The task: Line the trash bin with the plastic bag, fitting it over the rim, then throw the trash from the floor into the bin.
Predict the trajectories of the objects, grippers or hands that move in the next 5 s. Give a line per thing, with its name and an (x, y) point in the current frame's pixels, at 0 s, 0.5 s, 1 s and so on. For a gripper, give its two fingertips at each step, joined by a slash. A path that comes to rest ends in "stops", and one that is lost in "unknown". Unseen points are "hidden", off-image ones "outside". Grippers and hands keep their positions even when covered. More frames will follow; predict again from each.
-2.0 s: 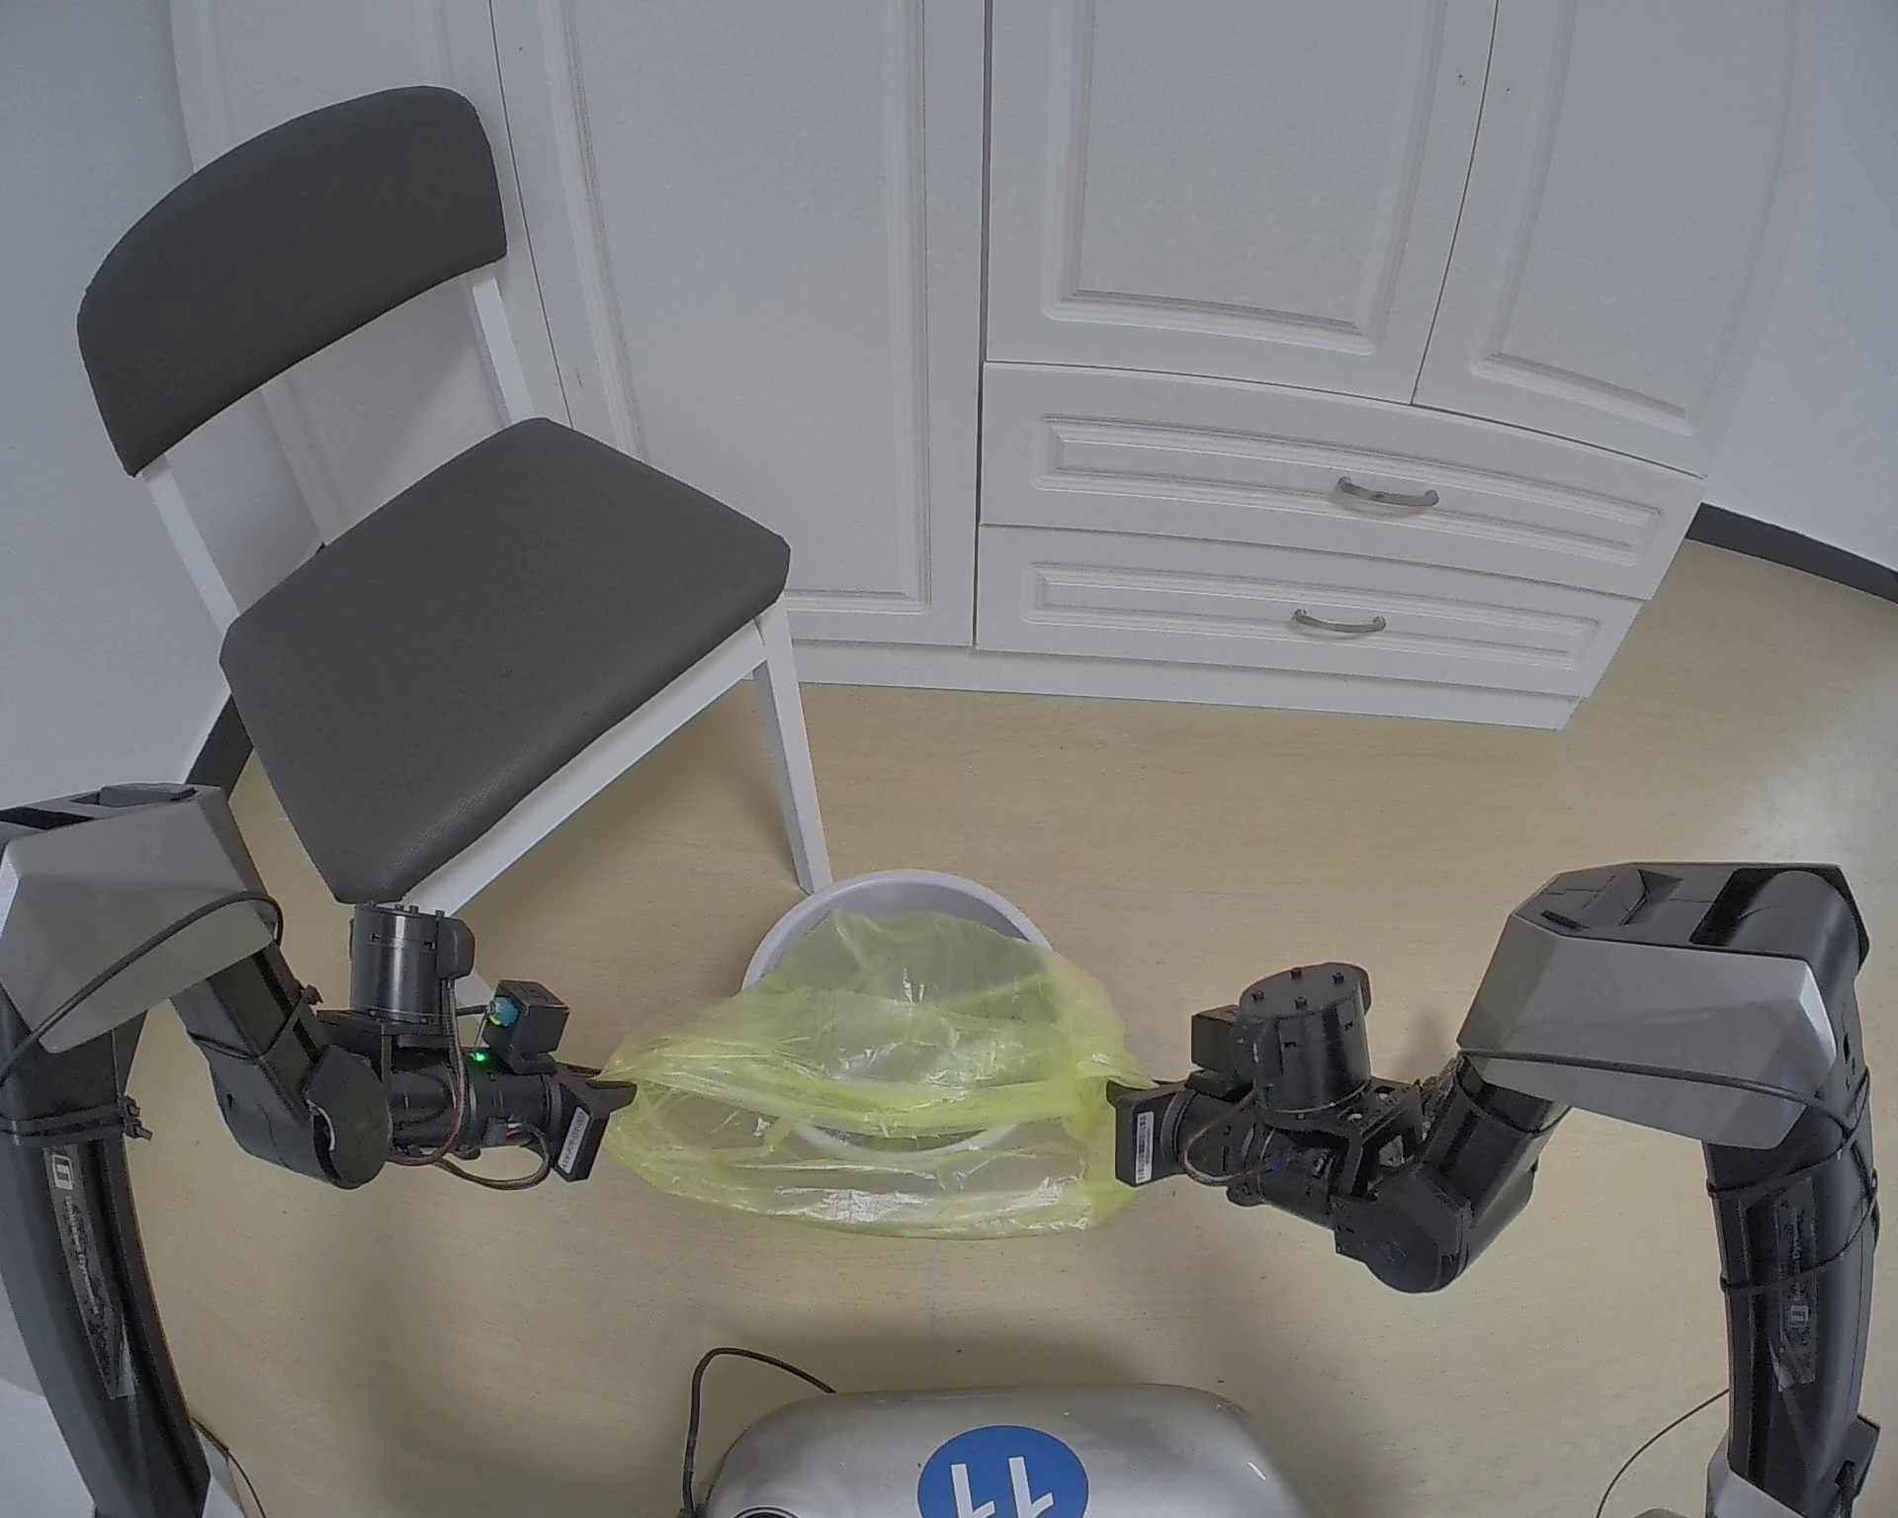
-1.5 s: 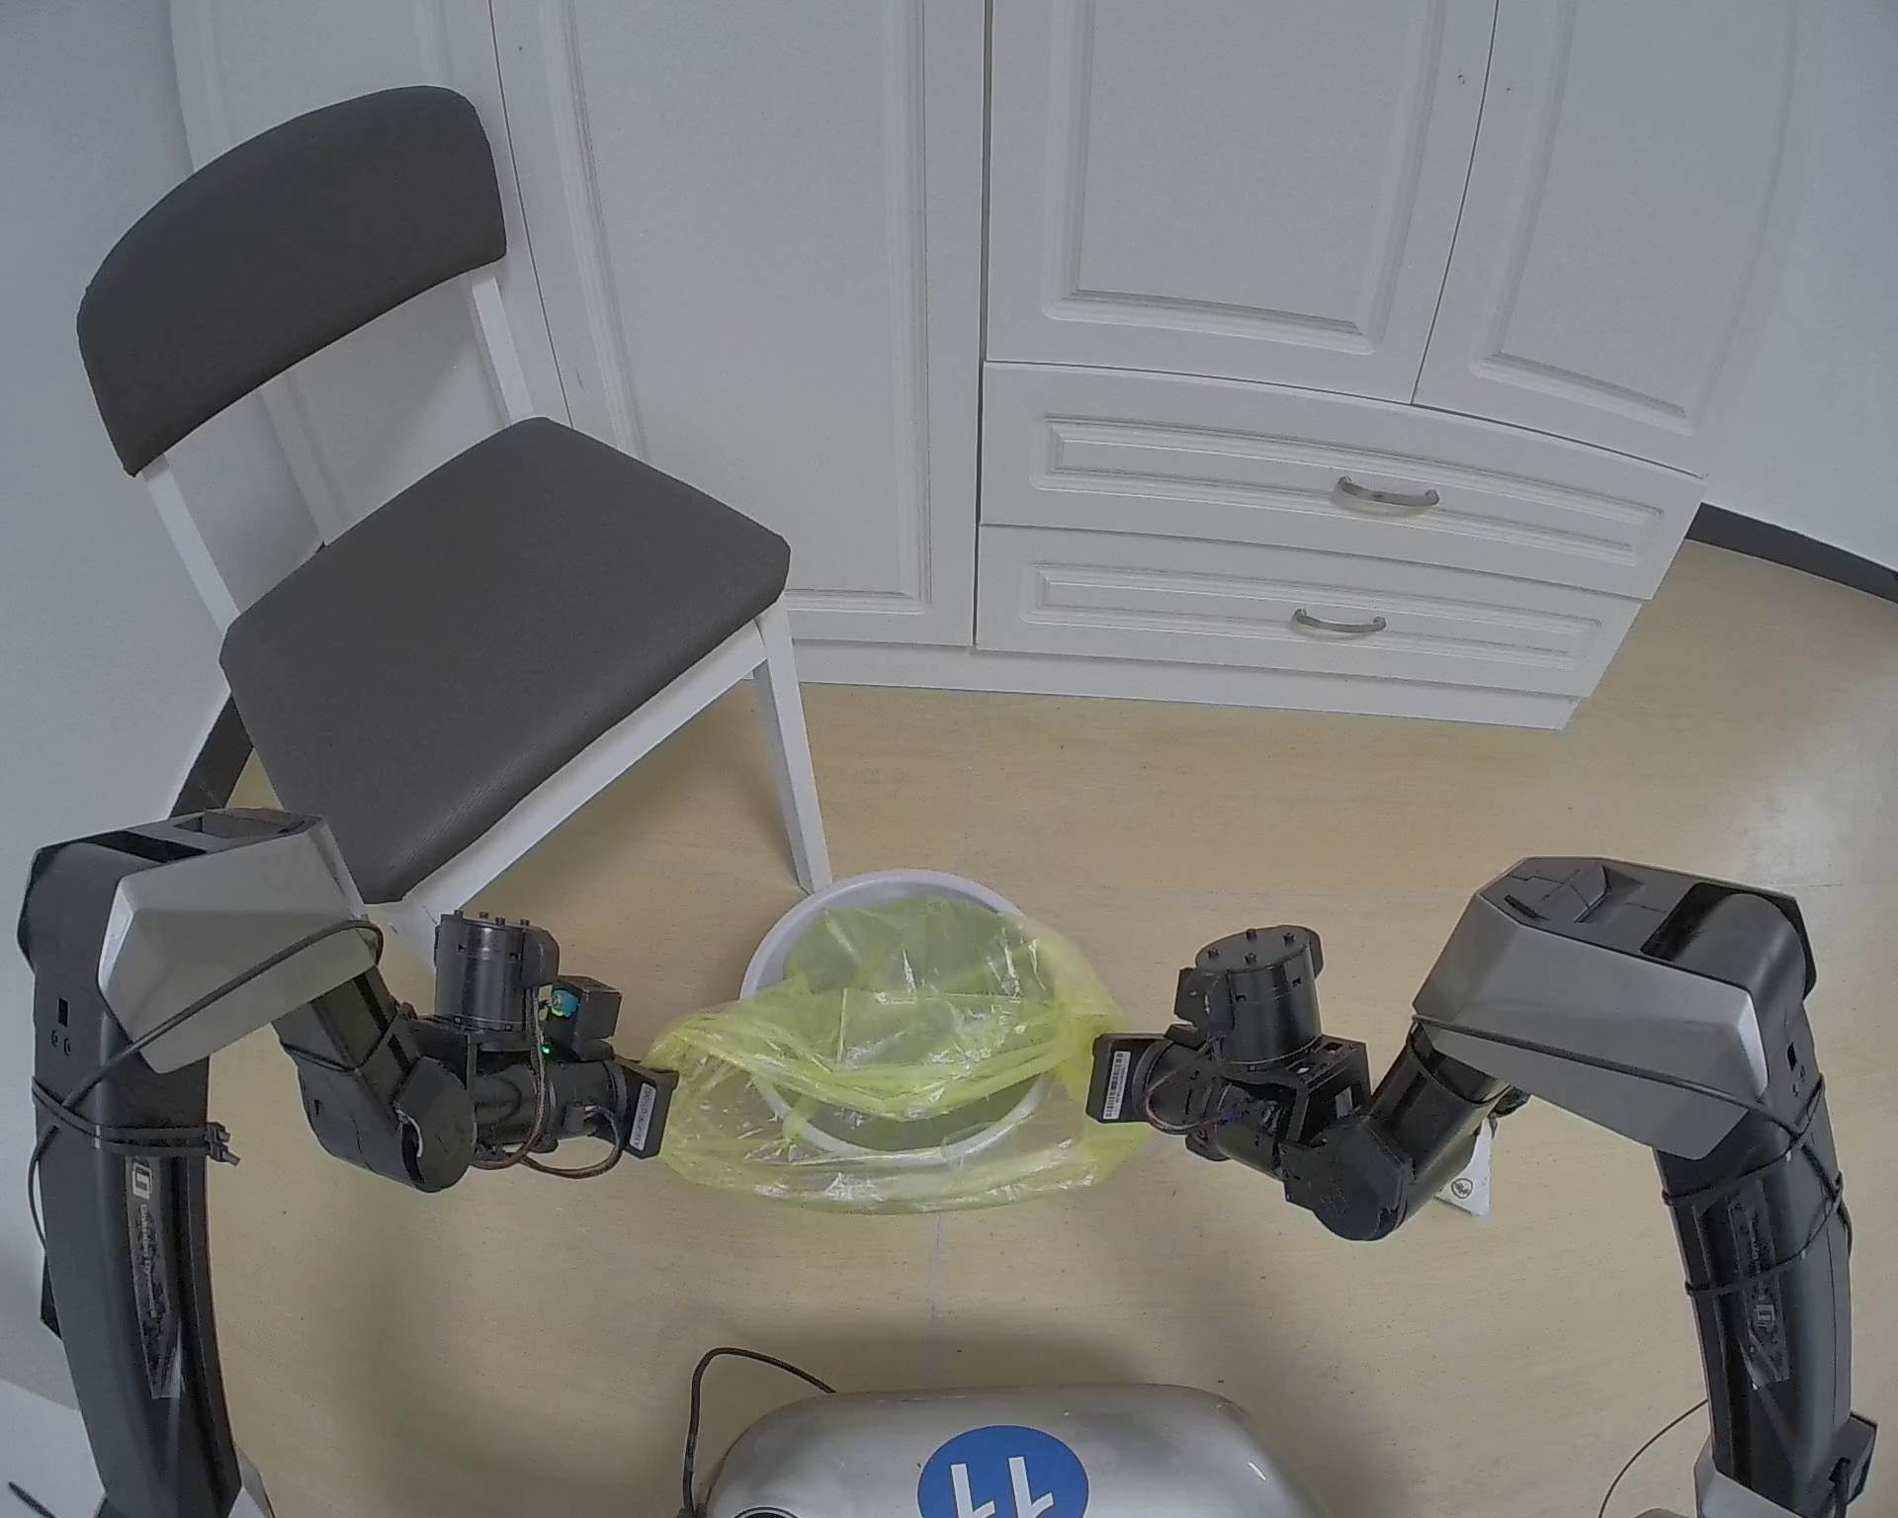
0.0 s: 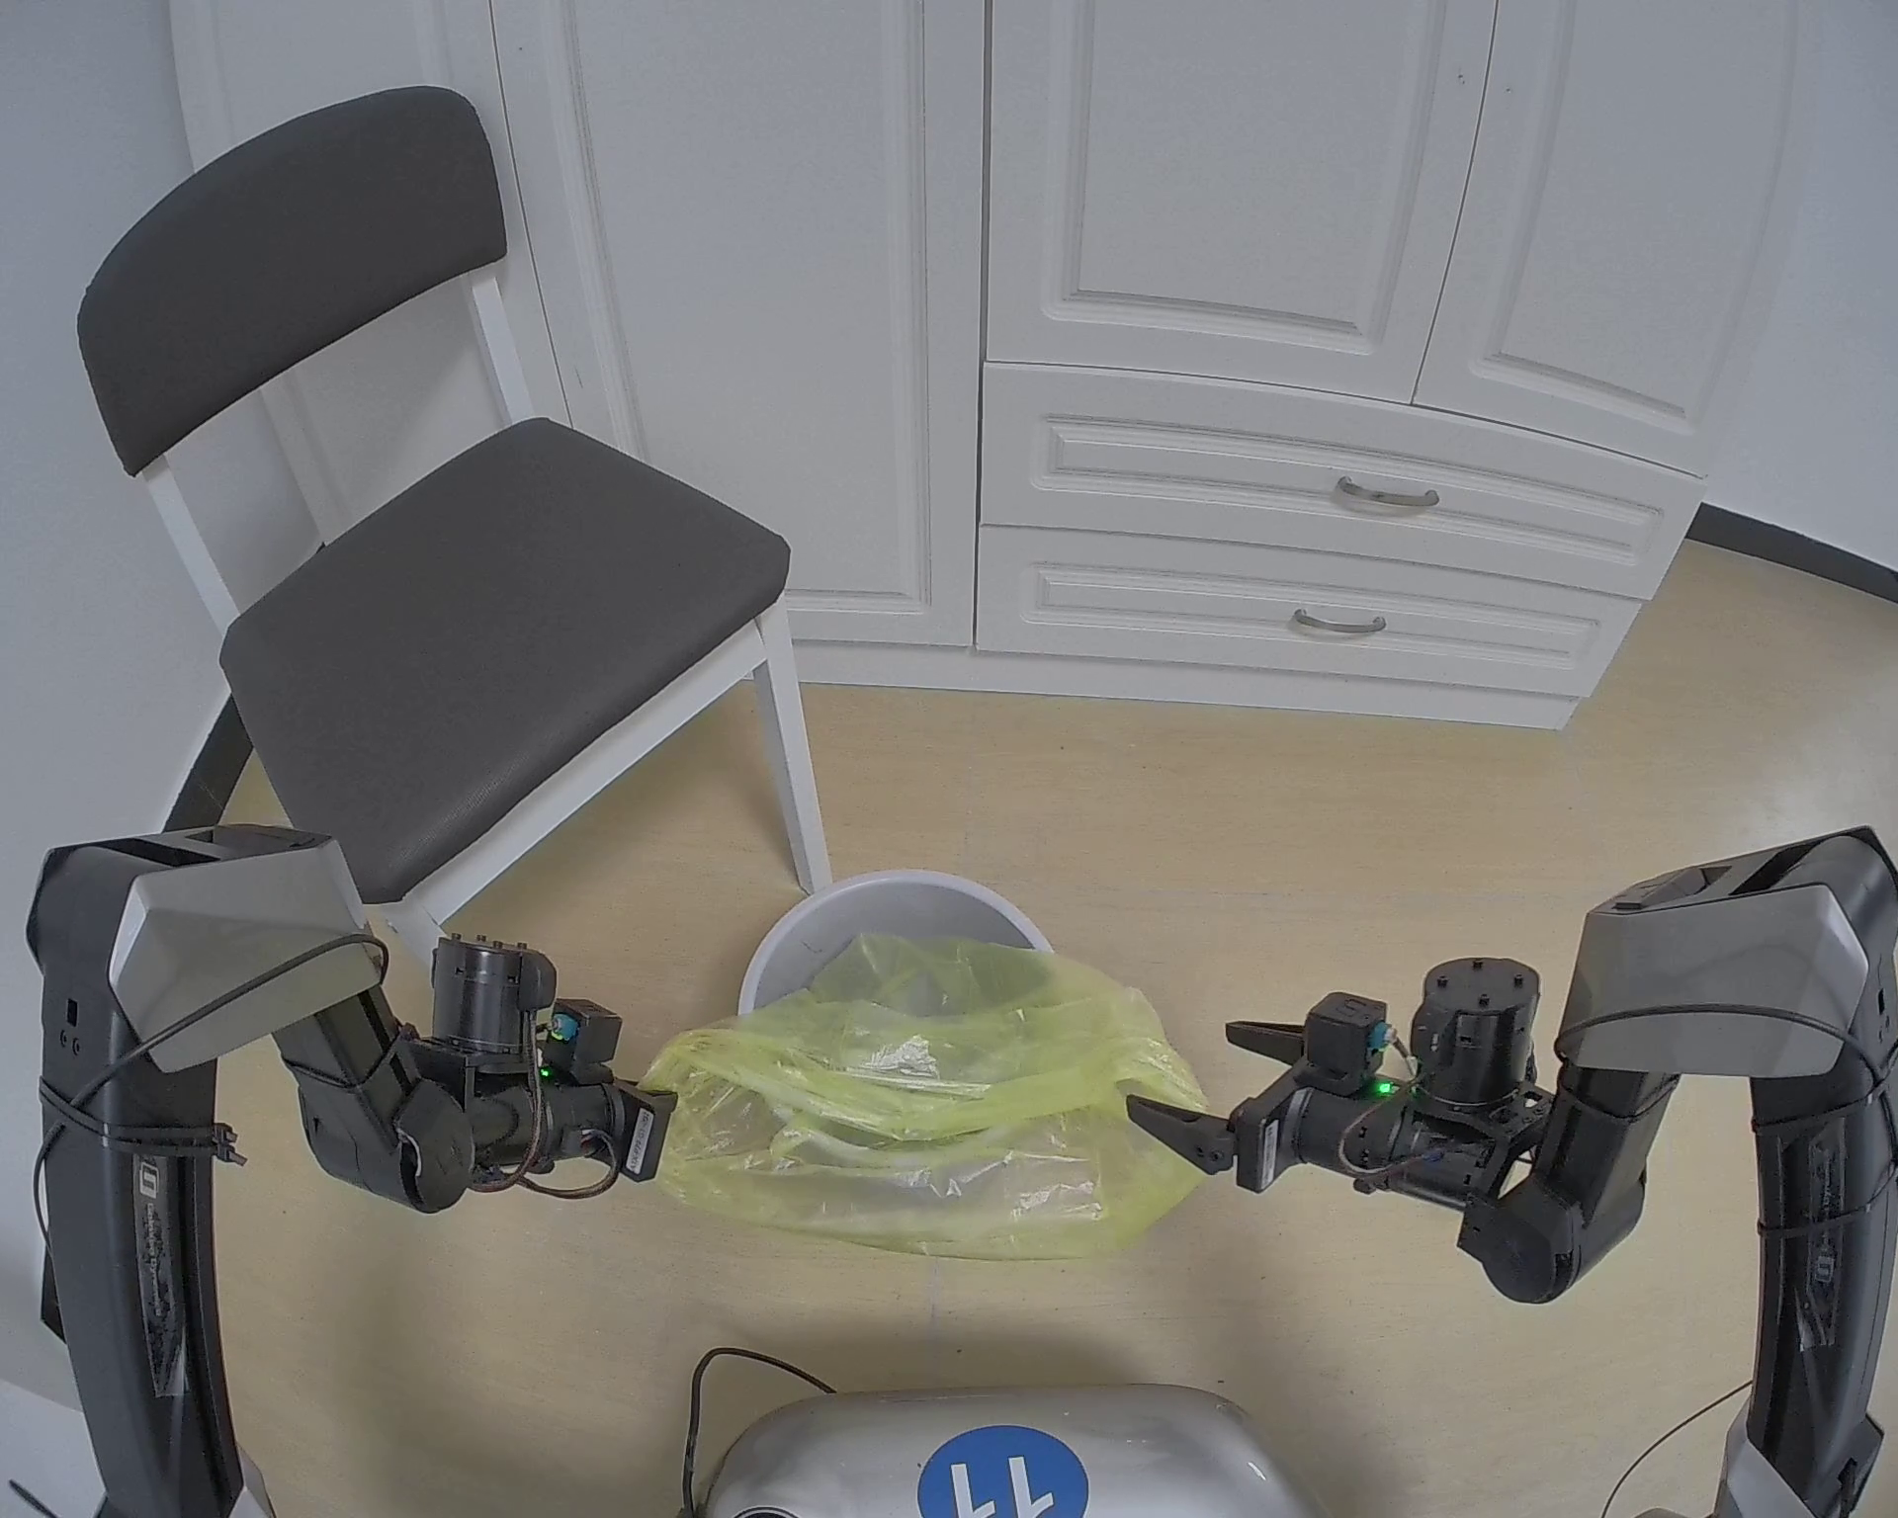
yellow plastic bag: (928, 1106) (958, 1103) (943, 1103) (934, 1101) (910, 1080) (909, 1070) (925, 1076) (914, 1073) (908, 1073) stops
robot's left gripper: (665, 1094)/(671, 1097) (658, 1099)/(664, 1102) (644, 1096)/(650, 1099) (665, 1080)/(671, 1083) (692, 1004)/(699, 1006) (710, 976)/(717, 978) (713, 982)/(719, 984) (664, 966)/(779, 1004) stops
robot's right gripper: (1135, 1105)/(1230, 1036) (1200, 1115)/(1278, 1042) (1244, 1090)/(1314, 1014) (1197, 1047)/(1299, 981) (1023, 1033)/(1161, 977) (917, 1179)/(1055, 1111) (887, 1184)/(1030, 1124) (895, 1135)/(1036, 1076) (924, 1129)/(1056, 1064) (905, 1159)/(1027, 1083) (972, 1074)/(981, 1069)

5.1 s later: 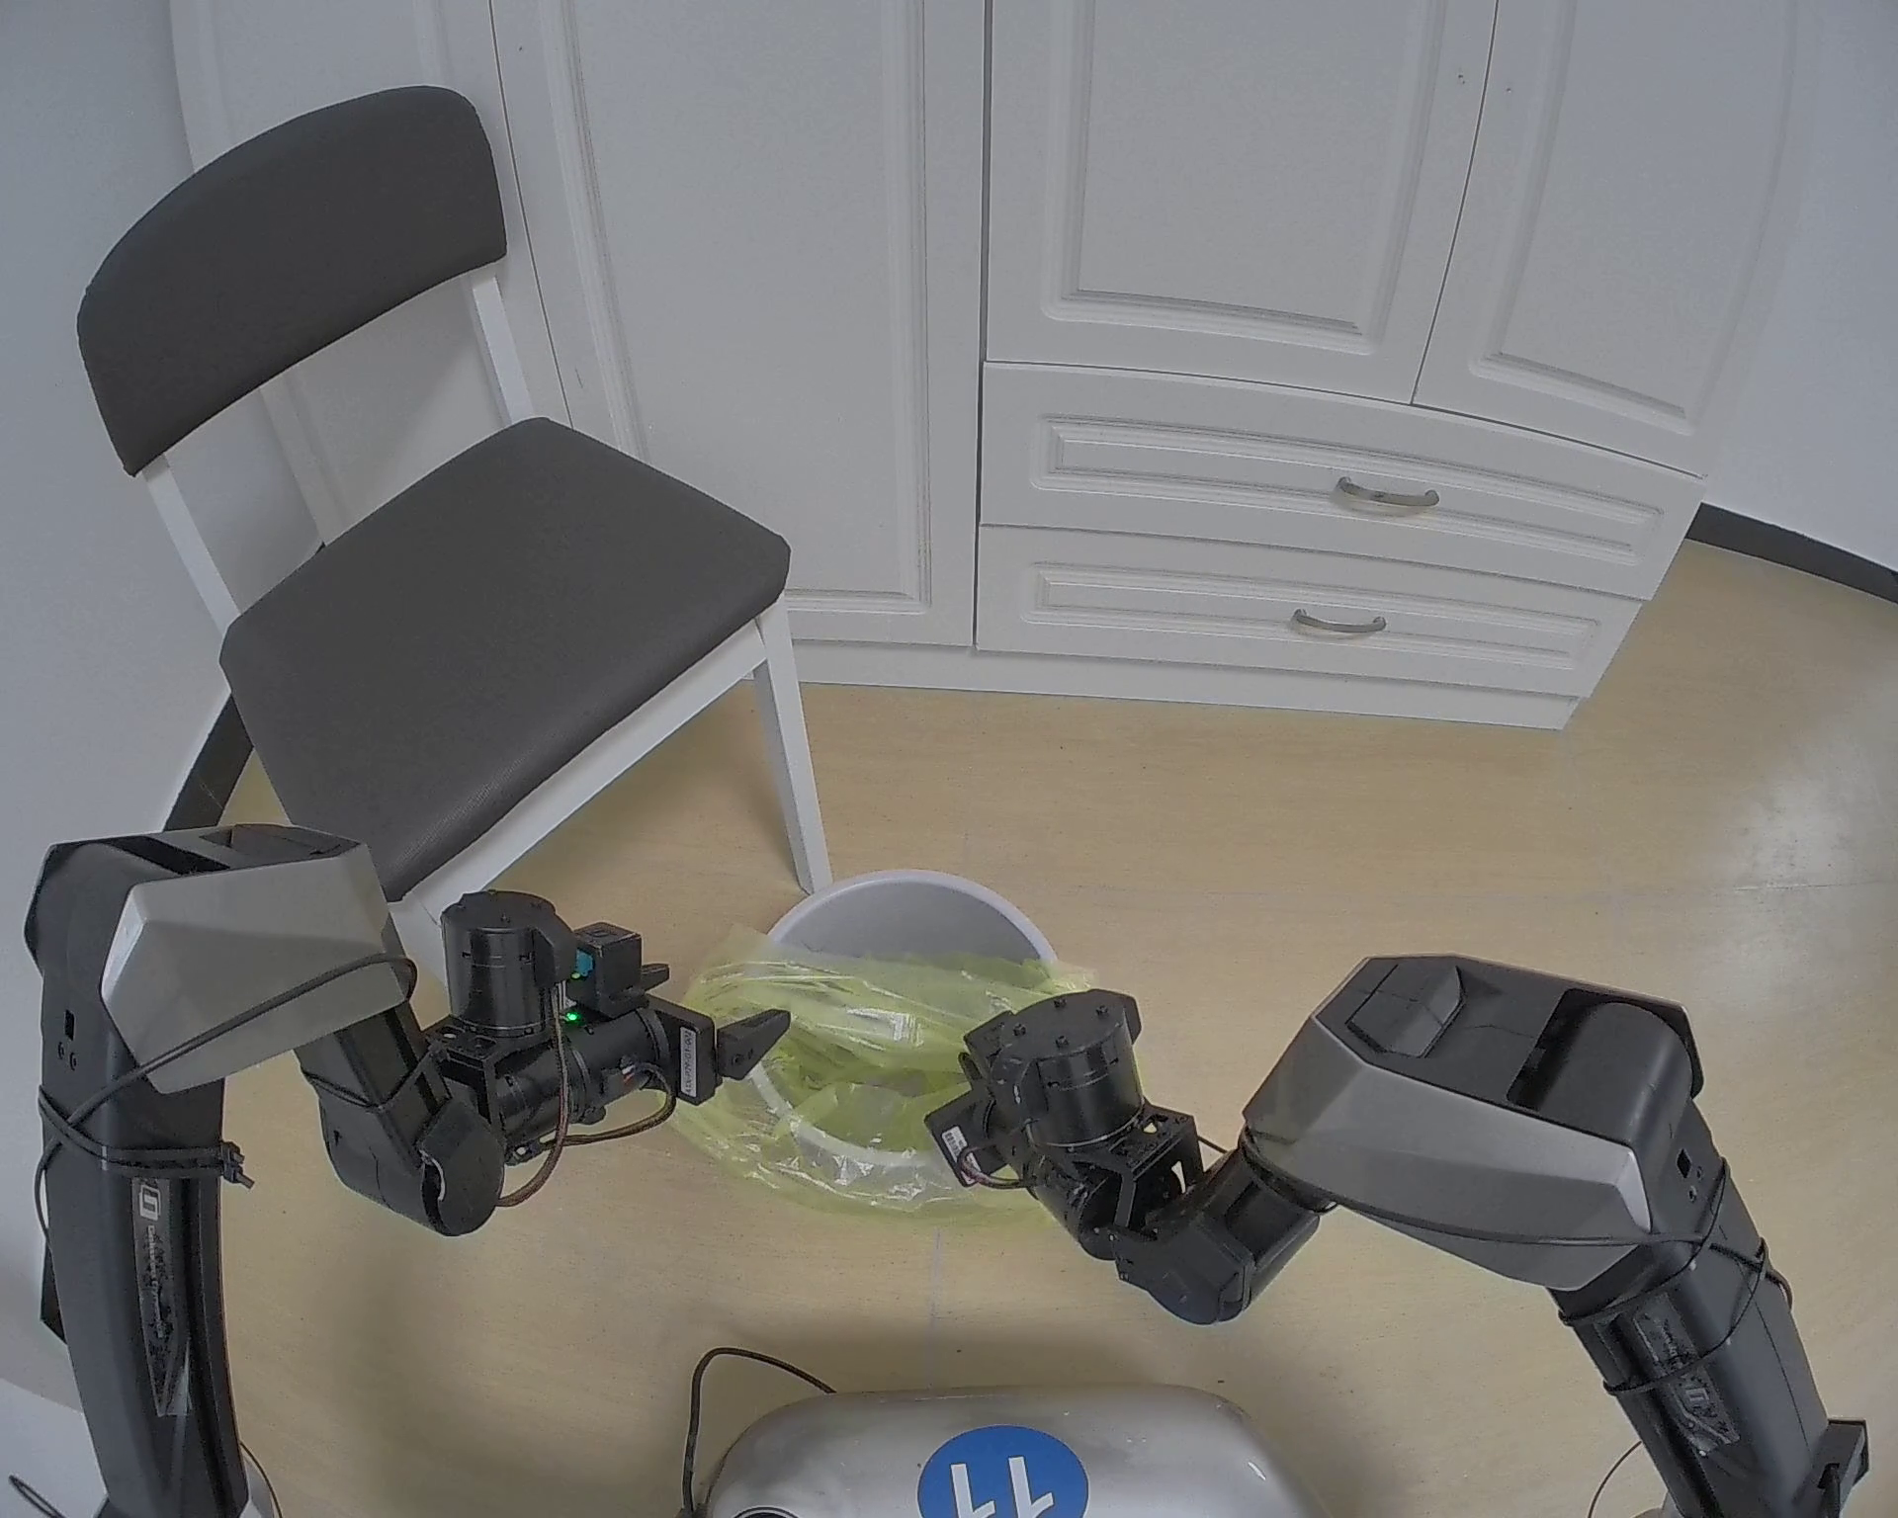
yellow plastic bag: (896, 1070) (898, 1054) (900, 1039) (902, 1023) (902, 1020) (903, 1028) (905, 1027) (907, 1028) (909, 1022) (914, 1006) (918, 1008)
robot's left gripper: (664, 971)/(780, 1010) (660, 988)/(775, 1036) (656, 987)/(771, 1037) (661, 970)/(779, 1022) (695, 982)/(817, 1035) (700, 964)/(827, 1008) (673, 914)/(801, 937) (644, 900)/(769, 915) (631, 887)/(754, 897) (618, 874)/(738, 877) (623, 864)/(741, 862)
robot's right gripper: (972, 1056)/(978, 1052) (941, 940)/(948, 936) (948, 924)/(954, 921) (968, 848)/(975, 846) (908, 846)/(1004, 815) (900, 1005)/(1026, 931) (952, 1077)/(1081, 996) (1011, 1031)/(1139, 979) (1024, 969)/(1155, 931) (1066, 885)/(1194, 864) (1065, 861)/(1189, 847)

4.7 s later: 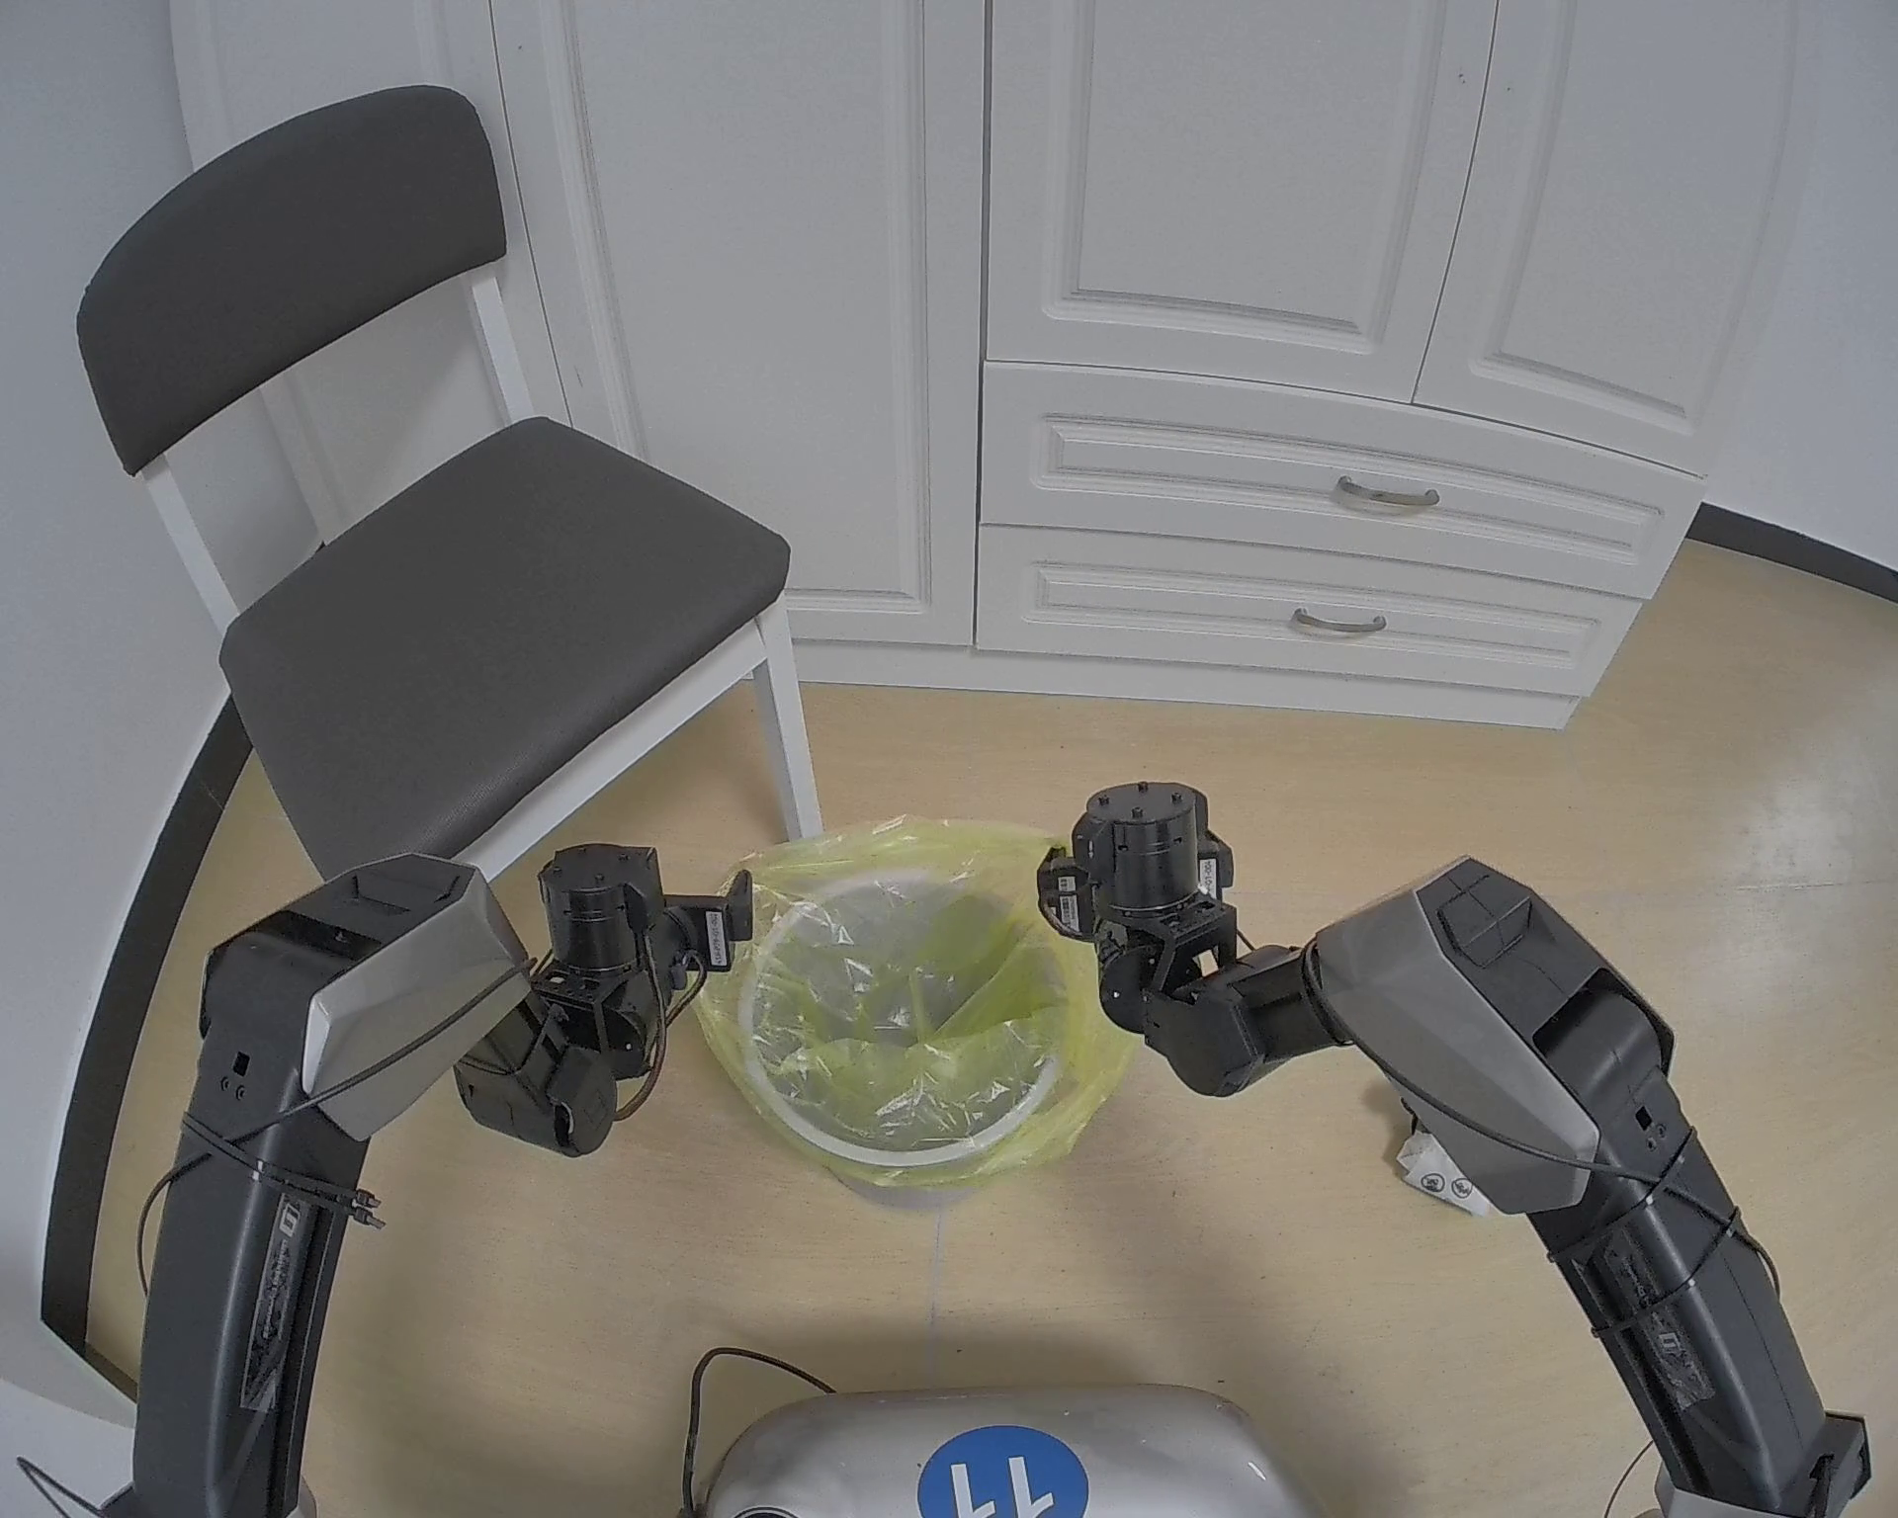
yellow plastic bag: (916, 999) (919, 1014) (919, 1026) (920, 1031) (921, 1036) (922, 1042) stops
robot's left gripper: (619, 873)/(738, 875) (628, 861)/(744, 857) (628, 871)/(740, 865) (614, 910)/(724, 906) (601, 914)/(713, 915) (590, 899)/(705, 905) (591, 897)/(705, 904) (601, 922)/(713, 934) (636, 980)/(743, 997) (630, 1000)/(733, 1017) (627, 999)/(725, 1024)
robot's right gripper: (1066, 847)/(1194, 833) (1085, 882)/(1204, 870) (1093, 901)/(1211, 891) (1101, 927)/(1216, 915) (1085, 878)/(1207, 862) (1102, 949)/(1227, 915) (1122, 1013)/(1243, 979) (1122, 1019)/(1238, 991) (1134, 1030)/(1246, 1003) (1135, 1021)/(1245, 997) (1132, 1056)/(1236, 1028)

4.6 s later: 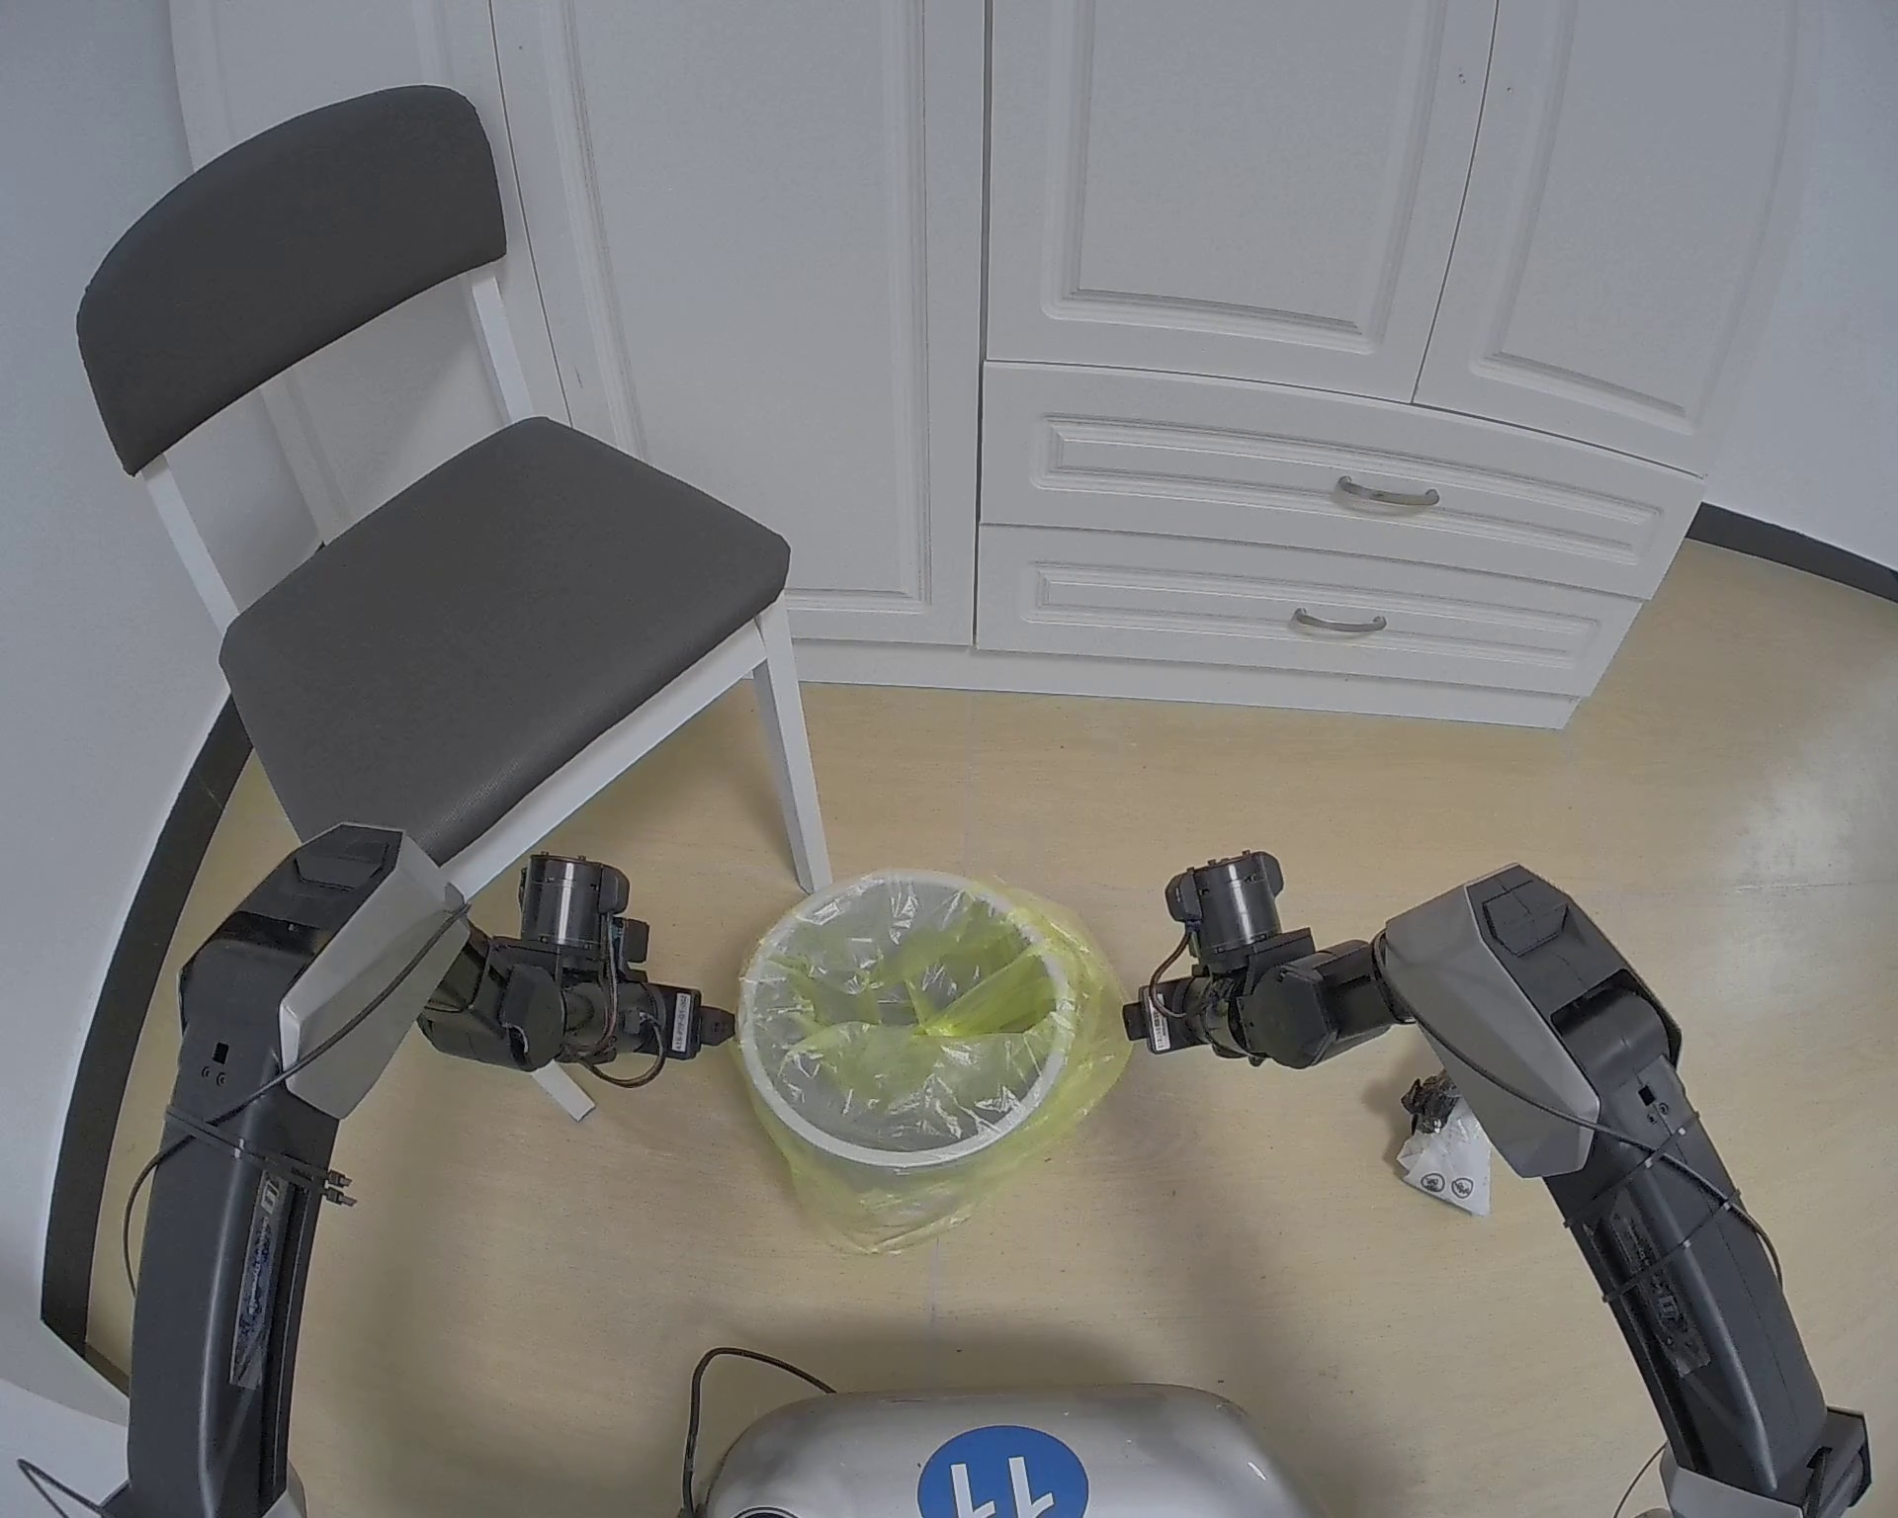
robot's left gripper: (628, 1002)/(730, 1019) (626, 1003)/(723, 1030) (611, 1032)/(710, 1060) (578, 1033)/(683, 1071) (557, 1002)/(666, 1050) (549, 994)/(659, 1045) stops
robot's right gripper: (1135, 1013)/(1244, 989) (1133, 1060)/(1237, 1032) (1151, 999)/(1262, 972) (1065, 909)/(1194, 873) (921, 930)/(1053, 887) (860, 1027)/(986, 987) (860, 1061)/(985, 1019) (847, 1096)/(970, 1050) (915, 1068)/(921, 1066) (892, 1141)/(899, 1137) (861, 1196)/(867, 1192)

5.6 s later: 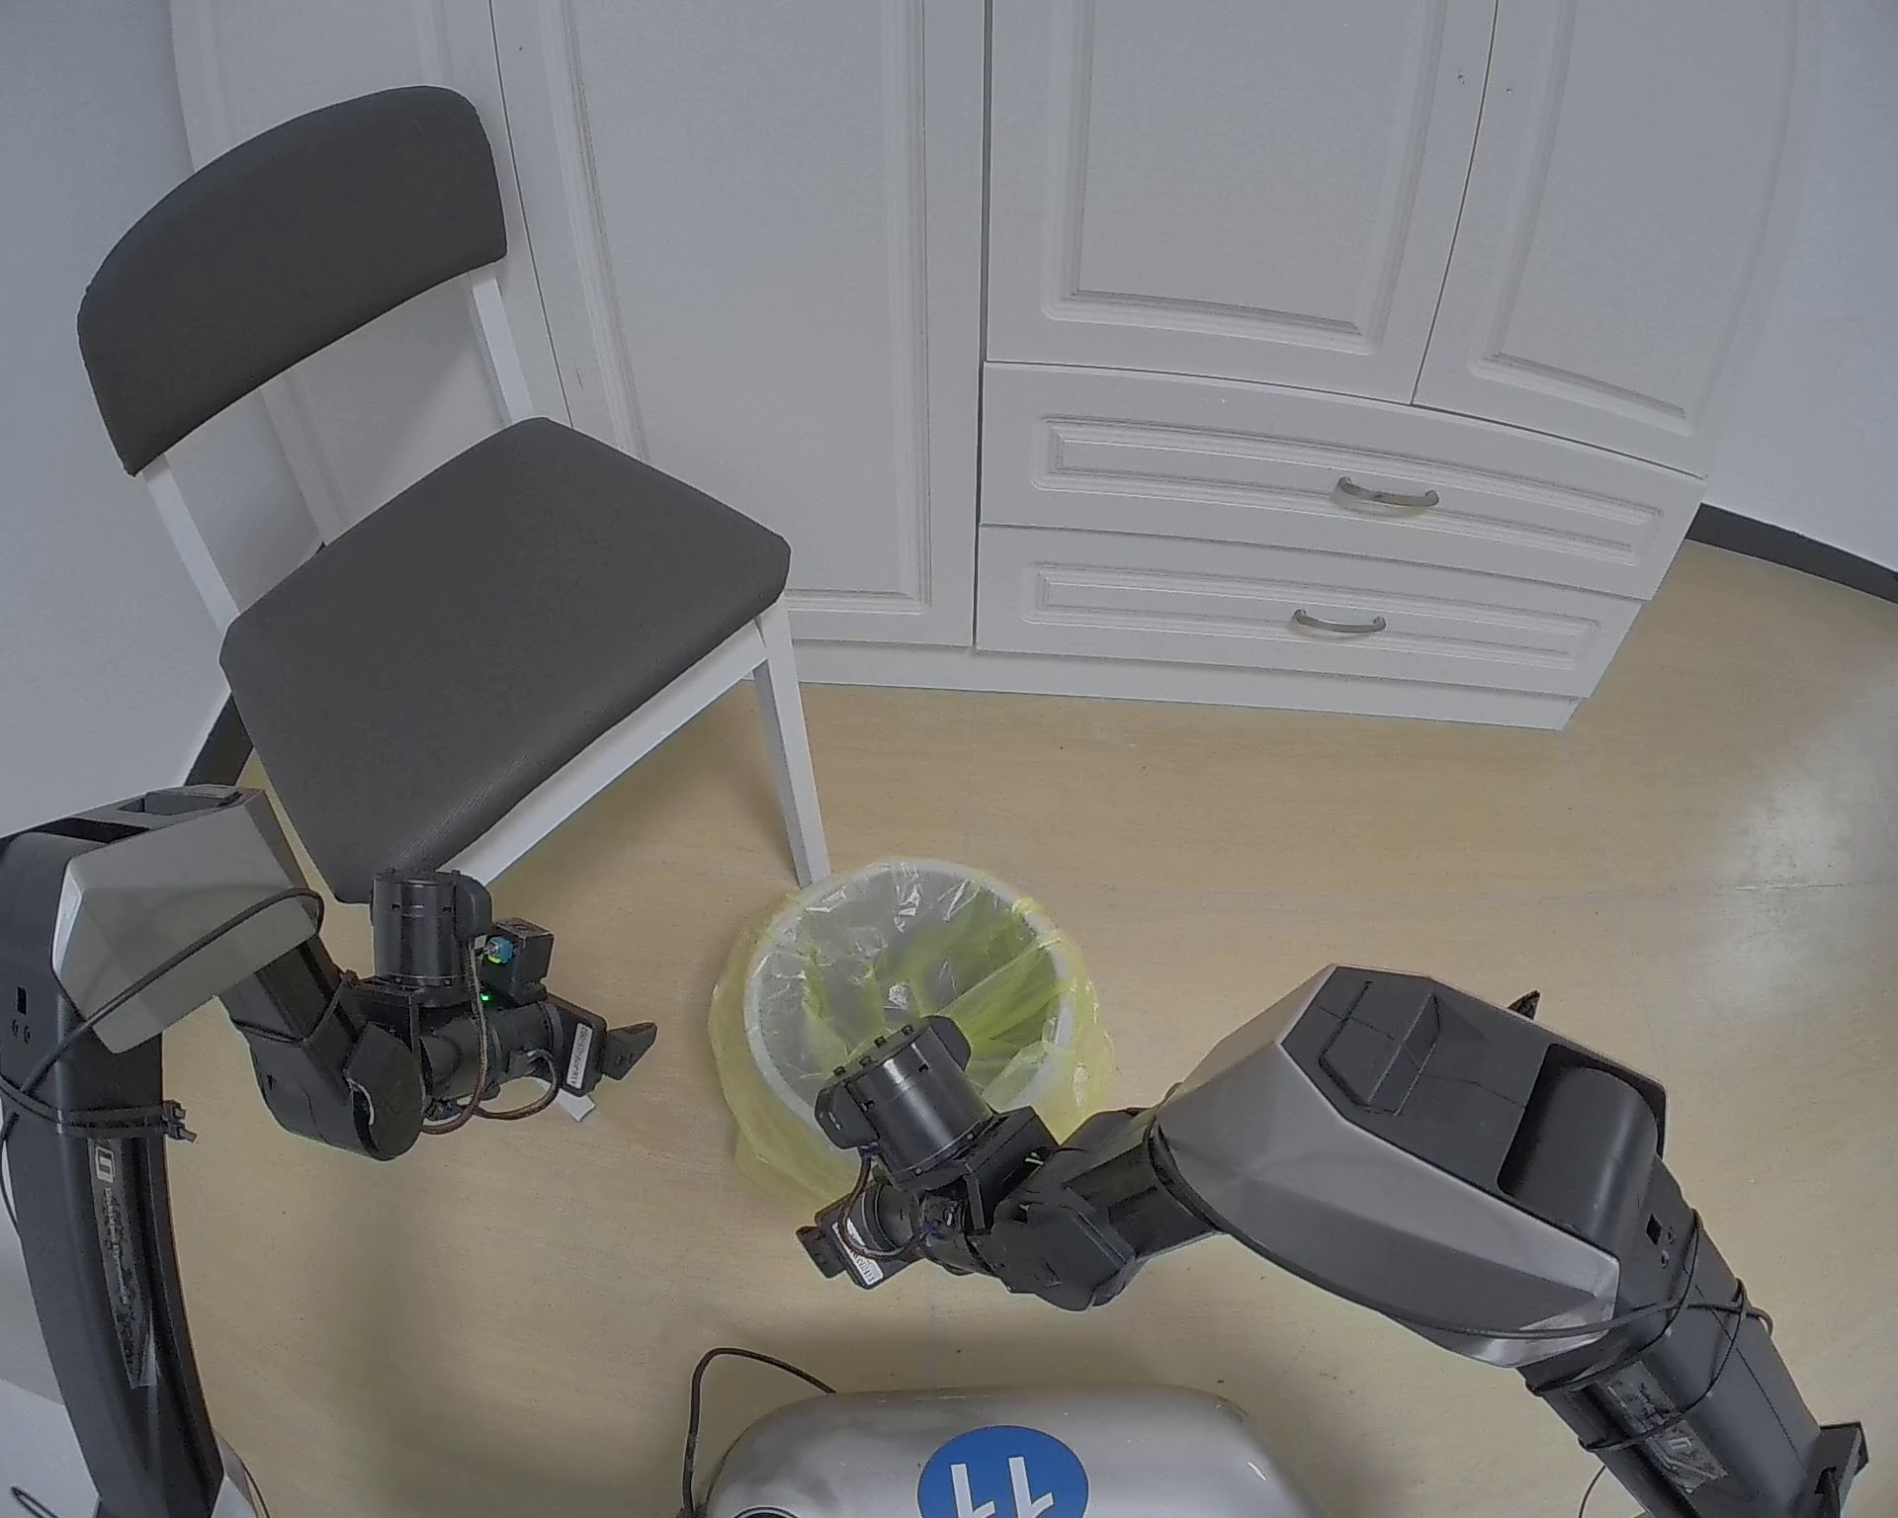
robot's left gripper: (536, 977)/(646, 1026) (555, 976)/(665, 1030) (648, 952)/(766, 1010) (748, 921)/(867, 992) (746, 945)/(842, 1038) (676, 937)/(778, 1022) (660, 945)/(783, 997) (613, 955)/(739, 989) (581, 992)/(700, 1035) (603, 1008)/(711, 1055) (637, 985)/(735, 1035)
robot's right gripper: (812, 1230)/(927, 1159) (822, 1248)/(955, 1168) (927, 1120)/(1086, 1076) (1067, 1016)/(1216, 998) (1107, 1024)/(1252, 1003) (1115, 1022)/(1260, 1001) (1117, 1022)/(1262, 1002) (1132, 1017)/(1273, 999) (1150, 1019)/(1286, 1003) (1155, 1020)/(1291, 1004) (1166, 1024)/(1299, 1009)

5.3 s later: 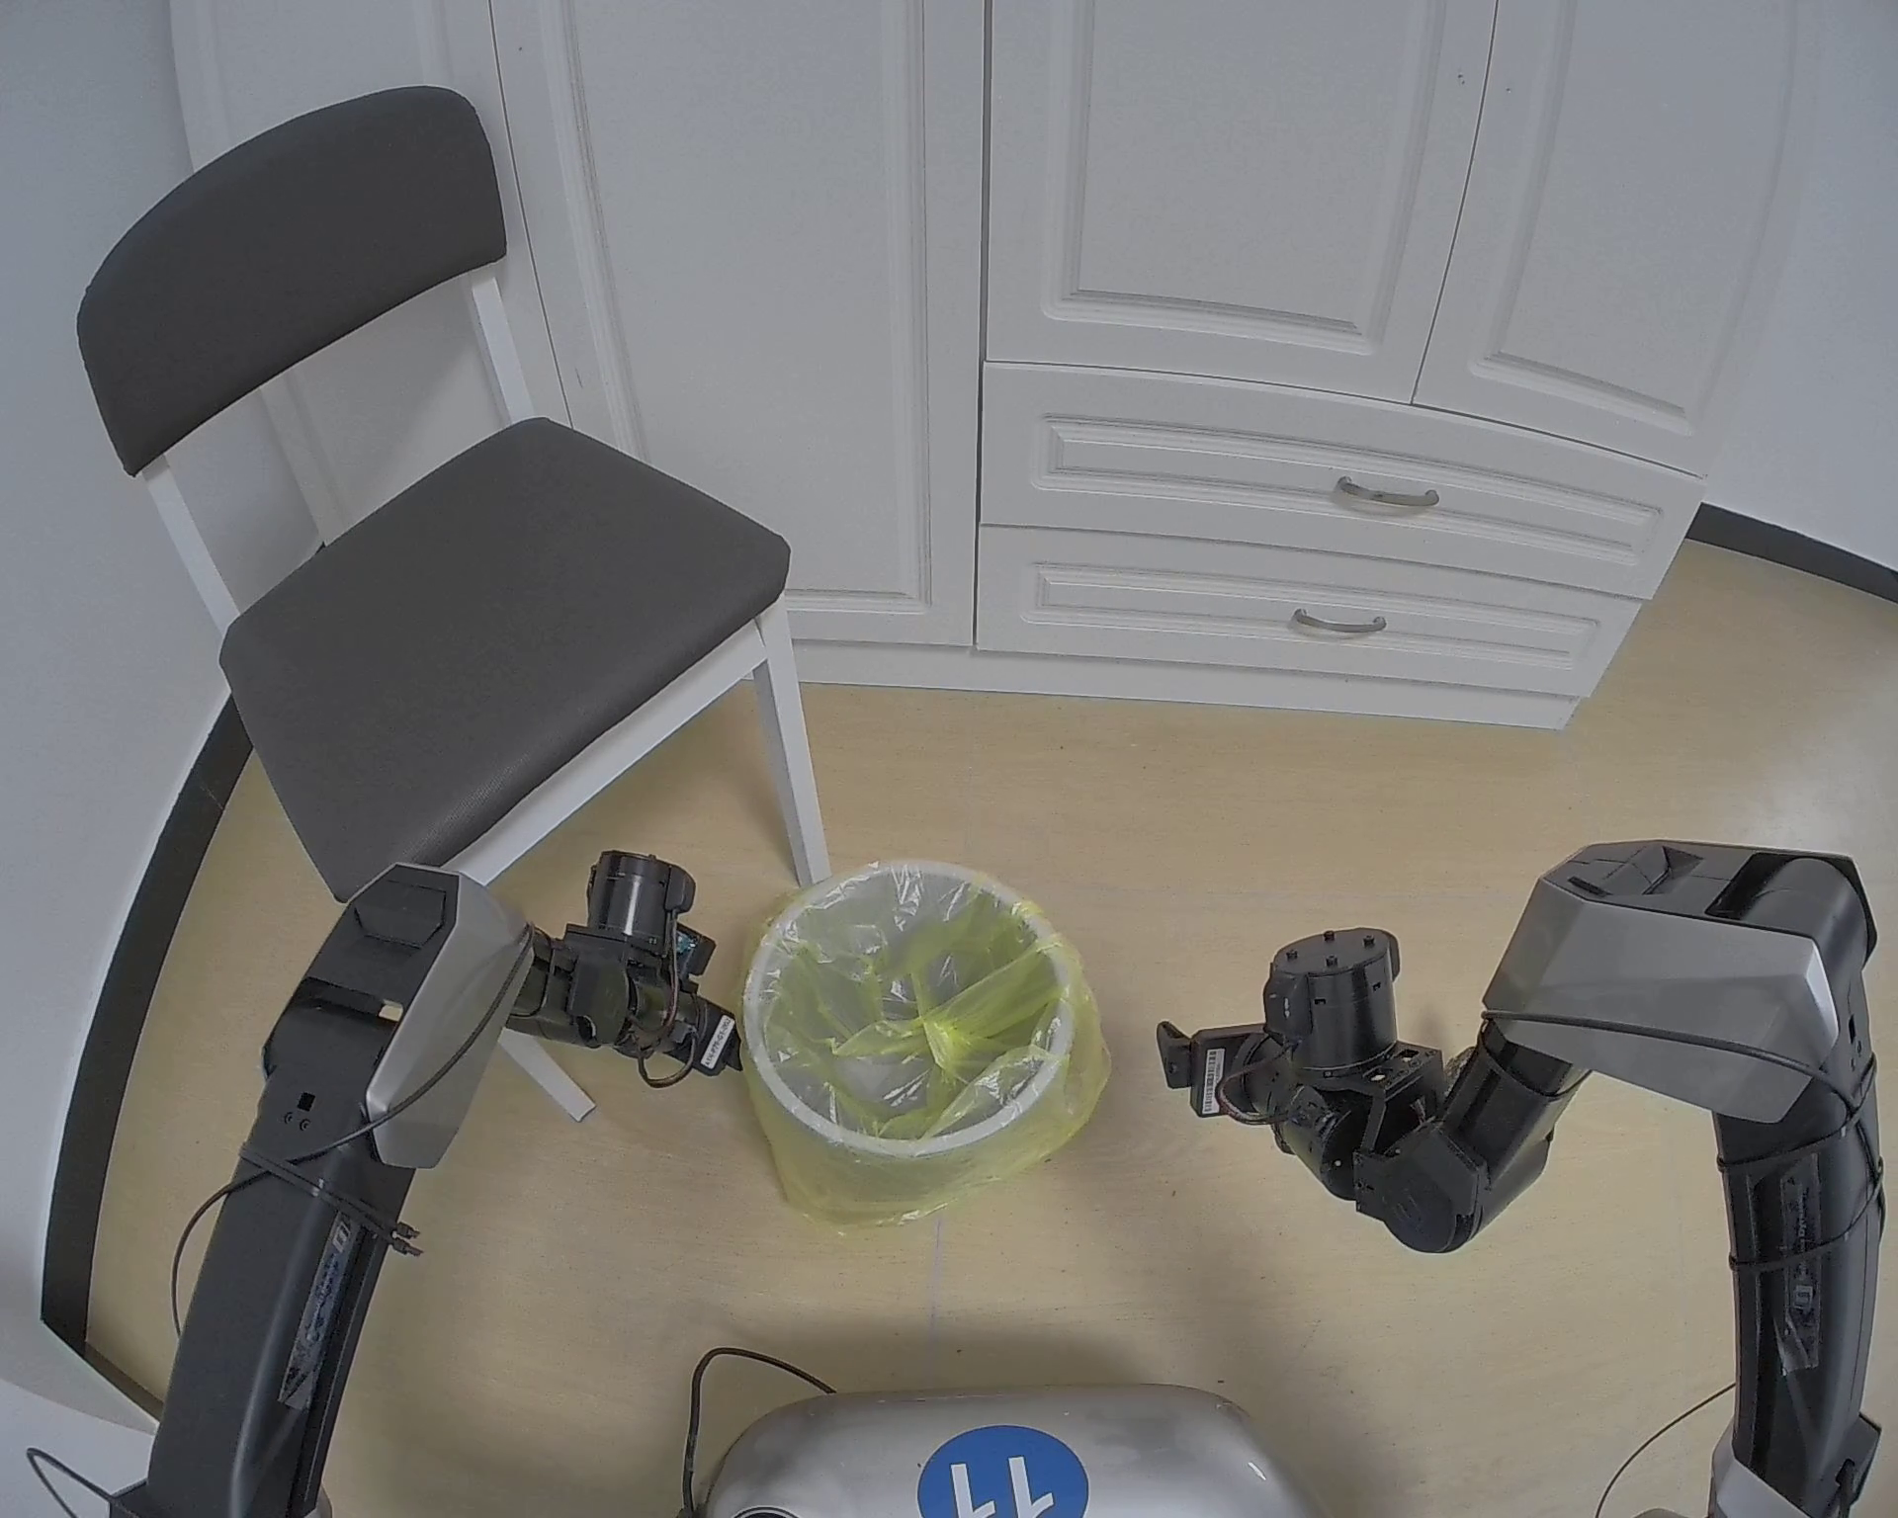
robot's left gripper: (655, 995)/(750, 1044) (664, 1026)/(759, 1068) (631, 1062)/(729, 1105) (563, 1044)/(672, 1096) (476, 1048)/(609, 1119) (366, 1032)/(517, 1100) (375, 888)/(535, 961) (413, 896)/(576, 968) (370, 865)/(534, 942) (317, 813)/(484, 898) (308, 808)/(475, 895)
robot's right gripper: (1171, 1029)/(1301, 1014) (1166, 1035)/(1295, 1019) (1181, 1052)/(1312, 1022) (1225, 1012)/(1366, 966) (1353, 889)/(1511, 832) (1494, 882)/(1654, 838) (1515, 888)/(1670, 854) (1432, 998)/(1580, 967) (1474, 1029)/(1613, 1024) (1563, 900)/(1676, 942) (1572, 905)/(1663, 954)

